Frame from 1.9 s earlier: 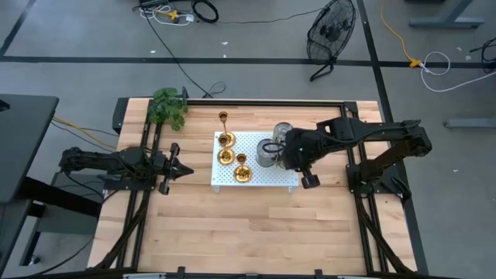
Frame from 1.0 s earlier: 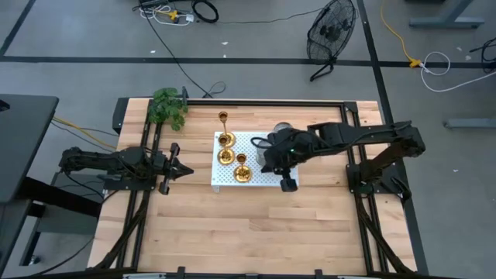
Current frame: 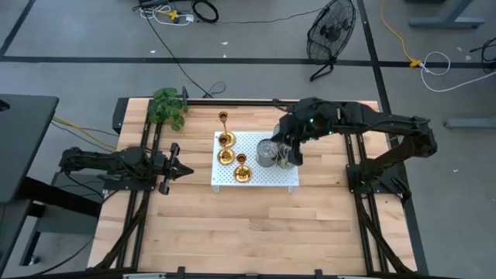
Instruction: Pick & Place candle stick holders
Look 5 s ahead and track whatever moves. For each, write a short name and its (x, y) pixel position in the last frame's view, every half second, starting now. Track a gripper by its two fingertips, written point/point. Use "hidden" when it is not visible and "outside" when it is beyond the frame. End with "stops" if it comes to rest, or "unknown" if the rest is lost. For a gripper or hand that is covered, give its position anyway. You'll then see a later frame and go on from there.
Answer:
robot's right gripper: (271, 142)/(271, 142) (280, 137)/(280, 137) (275, 141)/(275, 141) (270, 146)/(270, 146) (273, 146)/(273, 146) (273, 146)/(273, 146) (274, 146)/(274, 146) (275, 144)/(275, 144) (276, 141)/(276, 141) (278, 135)/(278, 135) (294, 139)/(294, 139)

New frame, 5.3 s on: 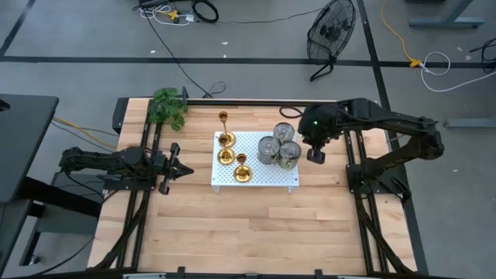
robot's right gripper: (303, 143)/(303, 143) (305, 150)/(305, 150) (300, 151)/(300, 151) (299, 151)/(299, 151) (302, 149)/(302, 149) (311, 152)/(311, 152) (309, 153)/(309, 153) (304, 162)/(304, 162) (302, 159)/(302, 159) (306, 162)/(306, 162) (309, 166)/(309, 166)

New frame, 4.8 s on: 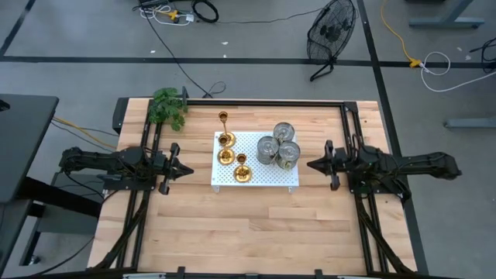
robot's left gripper: (194, 171)/(193, 172) (194, 171)/(193, 172) (194, 171)/(193, 172) (194, 171)/(193, 172) (194, 171)/(193, 172) (194, 171)/(193, 172) (194, 171)/(193, 172) (193, 172)/(193, 173) (187, 169)/(187, 170) (178, 164)/(178, 165) (189, 173)/(189, 174)

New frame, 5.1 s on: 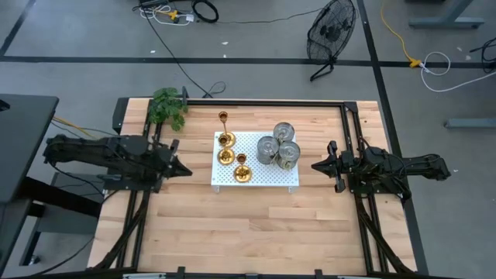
robot's left gripper: (192, 173)/(192, 174) (200, 173)/(199, 174) (198, 179)/(198, 180) (196, 189)/(196, 190) (200, 199)/(200, 200) (206, 209)/(205, 210) (216, 210)/(216, 212) (227, 203)/(227, 204) (234, 190)/(235, 194) (236, 170)/(241, 180) (237, 161)/(243, 172)

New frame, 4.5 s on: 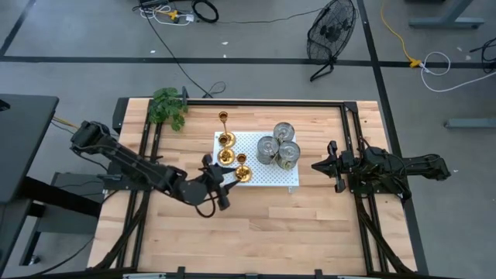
robot's left gripper: (236, 170)/(241, 180) (237, 161)/(243, 172) (241, 156)/(246, 167) (241, 157)/(246, 167) (242, 158)/(246, 165) (243, 159)/(245, 164) (243, 160)/(245, 163) (243, 161)/(245, 164) (244, 163)/(245, 165) stops

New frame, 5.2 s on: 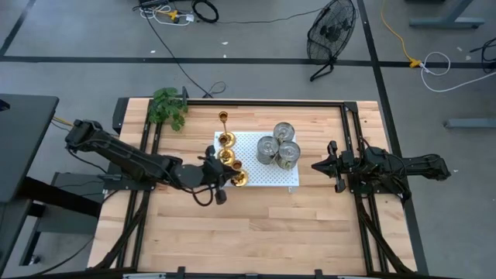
short gold candlestick holder: (239, 174) (234, 177) (223, 171) stops
robot's left gripper: (241, 169)/(241, 170) (237, 172)/(237, 173) (225, 167)/(226, 168) (222, 165)/(222, 167) (224, 163)/(224, 164) stops

